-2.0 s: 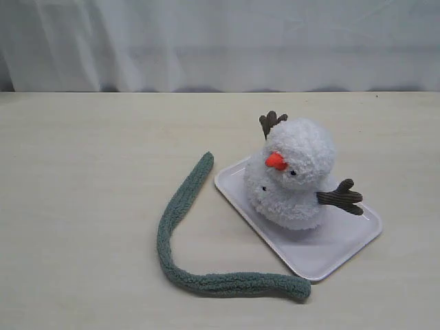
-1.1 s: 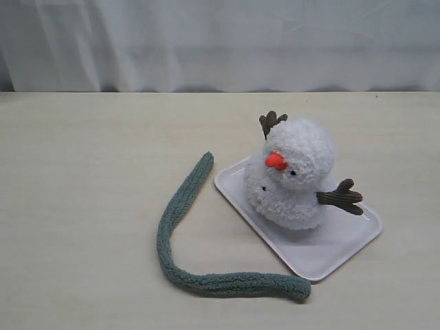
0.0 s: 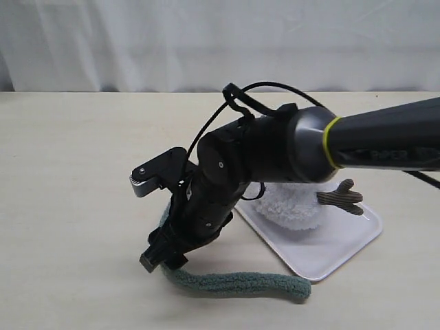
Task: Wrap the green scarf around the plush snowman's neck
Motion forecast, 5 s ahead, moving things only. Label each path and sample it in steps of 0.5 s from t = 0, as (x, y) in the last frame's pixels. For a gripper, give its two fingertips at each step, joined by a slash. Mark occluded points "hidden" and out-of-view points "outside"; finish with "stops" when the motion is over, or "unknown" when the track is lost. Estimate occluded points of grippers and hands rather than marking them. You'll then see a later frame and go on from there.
green scarf: (205, 245) (205, 245) (202, 218) (199, 191) (272, 149) (282, 159) (283, 159) (293, 156) (298, 157) (300, 159) (303, 162)
robot's right gripper: (163, 264)/(198, 234) (150, 279)/(181, 246) (173, 269)/(175, 266) (172, 185)/(174, 182) (245, 86)/(247, 83) (282, 110)/(284, 107) (287, 96)/(290, 93) (324, 120)/(326, 118) (333, 135)/(337, 126) (328, 135)/(348, 105) (323, 128)/(350, 103)

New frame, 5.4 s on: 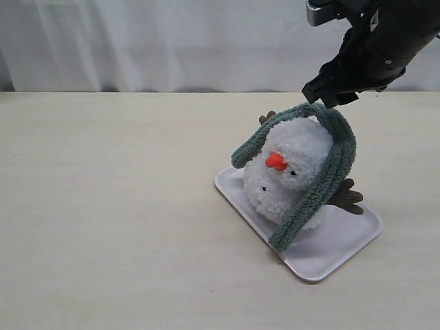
green scarf: (305, 164) (305, 165) (303, 170) (303, 171) (303, 171) (303, 178) (303, 181) (303, 181) (305, 181) stops
robot's right gripper: (324, 104)/(355, 89) (321, 101)/(324, 99) (324, 126)/(326, 125) (329, 91)/(336, 88) (351, 150)/(356, 147) (335, 175)/(339, 173) (335, 151)/(346, 146) (317, 192)/(332, 184) (321, 149)/(337, 140) (301, 66)/(319, 59) (273, 96)/(276, 95)

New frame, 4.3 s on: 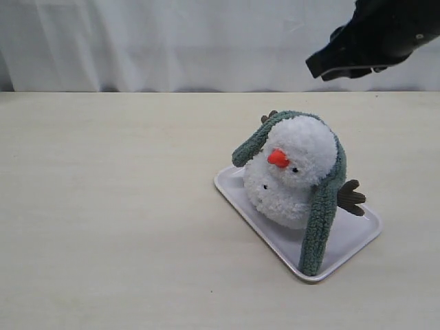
robot's right gripper: (319, 73)/(338, 65) (280, 75)/(284, 74) (277, 120)/(279, 119) (269, 124)/(271, 123) (261, 147)/(263, 146) (248, 132)/(259, 127) (325, 96)/(347, 89) (327, 137)/(344, 134) (314, 132)/(330, 130) (275, 82)/(296, 68) (221, 155)/(227, 127)

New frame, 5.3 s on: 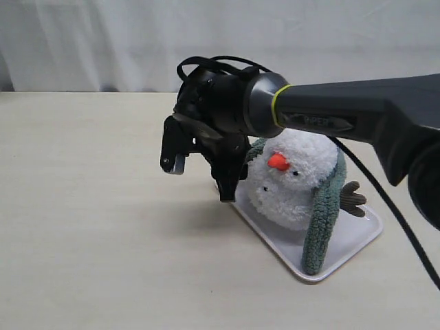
green scarf: (306, 187) (306, 188) (306, 188) (302, 188) (298, 189) (296, 189) (296, 189) (298, 189) (295, 190) stops
robot's right gripper: (235, 176)/(235, 148) (245, 181)/(241, 150) (245, 167)/(245, 164) (225, 154)/(225, 151) (207, 184)/(208, 181) (198, 190)/(198, 187) (195, 193)/(196, 190) (211, 199)/(214, 175) (224, 186)/(234, 158) (279, 130)/(303, 117) (303, 200)/(339, 188)

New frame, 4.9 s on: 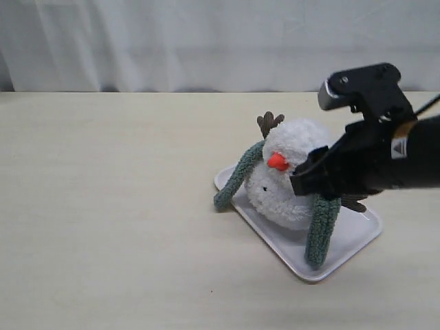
green scarf: (294, 190) (294, 190) (294, 190) (295, 190) (289, 188) (281, 184) (274, 181) (271, 180) (274, 181) (276, 181) (279, 185)
robot's right gripper: (299, 176)/(333, 166) (302, 238)/(336, 227) (313, 237)/(346, 231) (314, 249)/(343, 244) (300, 245)/(303, 244) (251, 208)/(254, 207) (247, 217)/(250, 216) (245, 222)/(248, 221) (230, 222)/(261, 209) (221, 248)/(256, 237) (141, 276)/(168, 245)

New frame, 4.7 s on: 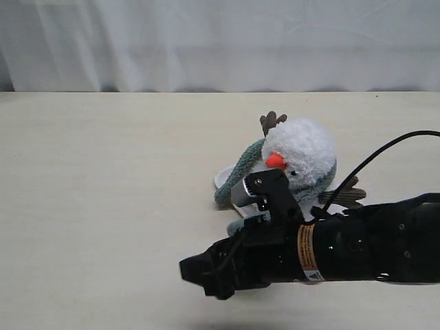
green scarf: (275, 181) (281, 188) (287, 196) (287, 196) (287, 196) (287, 196) (287, 196) (287, 197) (286, 197) (273, 193) (256, 192)
white plush snowman: (294, 176) (294, 176) (294, 176) (294, 176) (294, 175) (294, 175) (294, 176) (293, 176) (291, 176) (273, 172) (253, 176)
white rectangular tray: (298, 216) (298, 216) (298, 216) (298, 216) (298, 216) (298, 216) (298, 216) (298, 216) (298, 216) (279, 198) (253, 193)
robot's right gripper: (187, 265)/(220, 249) (135, 241)/(164, 212) (214, 148)/(251, 128) (284, 142)/(336, 122) (288, 145)/(333, 124) (275, 142)/(331, 115) (272, 142)/(328, 118) (268, 176)/(317, 148) (279, 179)/(306, 153) (271, 182)/(276, 142) (257, 187)/(256, 144)

